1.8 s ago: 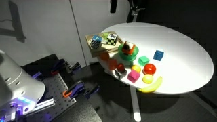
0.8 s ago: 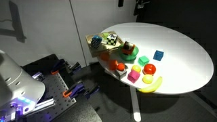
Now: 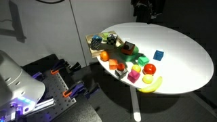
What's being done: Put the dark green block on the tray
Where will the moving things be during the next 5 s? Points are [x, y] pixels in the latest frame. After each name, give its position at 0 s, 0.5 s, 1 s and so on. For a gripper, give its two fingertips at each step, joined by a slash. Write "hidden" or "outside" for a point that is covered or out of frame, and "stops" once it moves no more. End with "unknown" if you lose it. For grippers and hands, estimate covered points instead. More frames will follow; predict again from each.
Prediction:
gripper: [148, 24]/[135, 17] [156, 33]/[143, 25] [157, 34]/[144, 27] [156, 37]/[143, 30] [156, 44]/[145, 36] [156, 52]/[146, 45] [155, 57]/[146, 50] [155, 58]/[145, 51] [152, 59]/[143, 53] [151, 60]/[142, 54] [149, 62]/[140, 55]

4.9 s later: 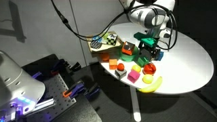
dark green block: [143, 61] [143, 61] [143, 61] [144, 61] [143, 54] [142, 48] [140, 43] [138, 41] [137, 40] [135, 38] [131, 36]
gripper: [150, 61]/[141, 55] [149, 63]/[140, 56] [148, 63]/[142, 59] [149, 63]/[144, 59] [151, 58]/[145, 54] [148, 49]/[143, 46] [144, 42]/[139, 39] [141, 39]/[135, 36] [140, 40]/[134, 37] [140, 40]/[134, 37] [136, 37]/[130, 34]

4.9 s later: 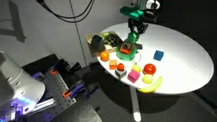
dark green block: [133, 37] [126, 35] [119, 36] [111, 39] [107, 40] [108, 42] [109, 44] stops
gripper: [137, 38]/[132, 35] [130, 34]/[125, 32] [122, 37]/[117, 35] [114, 40]/[109, 38] [110, 39]/[105, 38] [113, 38]/[104, 36] [117, 35]/[108, 32] [116, 32]/[107, 28] [111, 30]/[102, 26] [107, 26]/[98, 23] [103, 21]/[93, 17]

